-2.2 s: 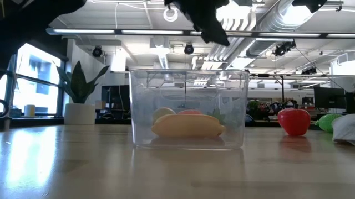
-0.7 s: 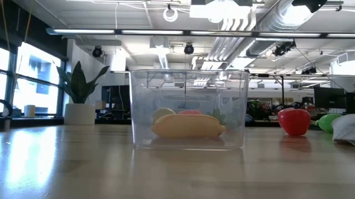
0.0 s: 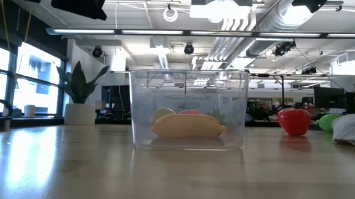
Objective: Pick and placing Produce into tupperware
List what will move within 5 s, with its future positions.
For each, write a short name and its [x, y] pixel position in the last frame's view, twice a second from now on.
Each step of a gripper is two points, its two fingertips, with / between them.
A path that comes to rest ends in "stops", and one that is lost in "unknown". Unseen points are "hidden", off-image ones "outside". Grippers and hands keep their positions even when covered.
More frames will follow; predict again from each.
robot's right gripper: [292, 6]/[292, 6] [292, 6]/[292, 6] [292, 6]/[292, 6] [292, 6]/[292, 6] [291, 4]/[291, 4] outside outside outside outside outside outside

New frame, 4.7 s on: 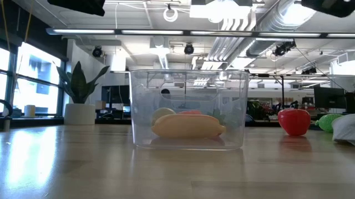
toy watermelon: hidden hidden [354, 124] [316, 125] [274, 124] [243, 123] [216, 122] [200, 122] stops
clear plastic container: [189, 109] [189, 109] [189, 109] [189, 109] [189, 109] [186, 109] [181, 109] [177, 109] [175, 109] stops
yellow banana bunch: [188, 127] [188, 127] [188, 127] [188, 127] [188, 127] [186, 127] [183, 127] [181, 127] stops
pale yellow round fruit: [165, 119] [165, 119] [165, 119] [165, 119] [165, 119] [163, 119] [160, 119] [158, 119] stops
robot's right gripper: outside outside outside outside [301, 84]/[308, 114] [258, 65]/[279, 108] [201, 54]/[243, 111] [163, 99]/[220, 148] [159, 111]/[217, 153] [159, 115]/[215, 153] [162, 119]/[214, 152]

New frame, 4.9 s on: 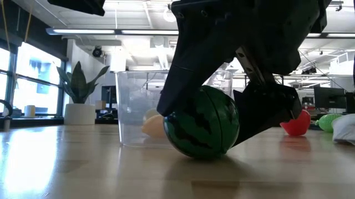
toy watermelon: [201, 122] [203, 122] [208, 122] [209, 122] [210, 122] [211, 122] [215, 119] [223, 109] [261, 58] hidden hidden
robot's right gripper: [162, 118]/[214, 153] [167, 122]/[213, 152] [168, 123]/[212, 152] [170, 125]/[214, 153] [175, 128]/[215, 153] [178, 129]/[216, 153] [184, 130]/[219, 154] [191, 112]/[220, 140] [236, 38]/[241, 102] outside outside/[202, 1]

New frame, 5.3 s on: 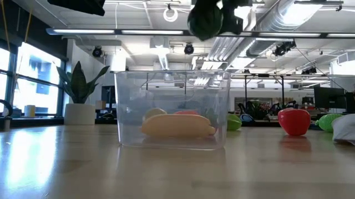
toy watermelon: [205, 22] [200, 78] [201, 91] [202, 99] [203, 100] [202, 99] [192, 110] [189, 113] [198, 113] [202, 114] [202, 115]
yellow banana bunch: [177, 127] [177, 127] [178, 127] [178, 127] [178, 127] [179, 127] [175, 128] [171, 129] stops
robot's right gripper: [194, 19]/[201, 40] [191, 82]/[199, 93] [194, 106]/[199, 112] [198, 110]/[199, 113] [198, 111]/[200, 113] [197, 110]/[200, 113] [194, 108]/[198, 113] [196, 94]/[201, 108] [203, 14]/[213, 47] [245, 57]/[272, 63] [259, 79]/[286, 79]

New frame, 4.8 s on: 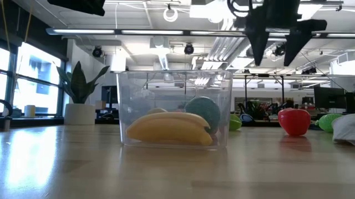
robot's right gripper: [258, 66]/[285, 66] [259, 87]/[289, 90] [271, 102]/[306, 106] [276, 105]/[312, 108] [276, 114]/[312, 116] [276, 119]/[312, 120] [274, 129]/[311, 133] [274, 129]/[311, 132] [274, 129]/[310, 132] [275, 129]/[308, 131] [277, 129]/[307, 131]

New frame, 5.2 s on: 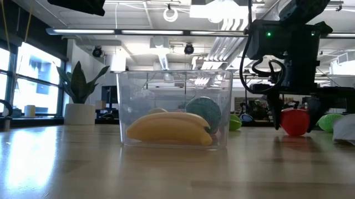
red apple: [295, 122] [293, 122] [271, 90] [248, 58] [226, 34] [200, 46] [185, 64] [183, 86] [183, 94] stops
clear plastic container: [175, 109] [175, 109] [175, 109] [175, 109] [175, 109] [175, 109] [175, 109] [175, 109] [175, 109] [177, 109] [182, 109]
yellow banana bunch: [169, 129] [169, 129] [169, 129] [169, 129] [169, 129] [169, 129] [169, 129] [169, 129] [169, 129] [172, 129] [177, 129]
robot's right gripper: [278, 129]/[305, 131] [276, 129]/[303, 131] [269, 118]/[293, 120] [235, 60]/[251, 65] [207, 28]/[221, 42] [172, 33]/[186, 54] [168, 60]/[181, 80] [166, 92]/[177, 106] [166, 96]/[176, 109] [173, 101]/[178, 110] [172, 106]/[177, 113]

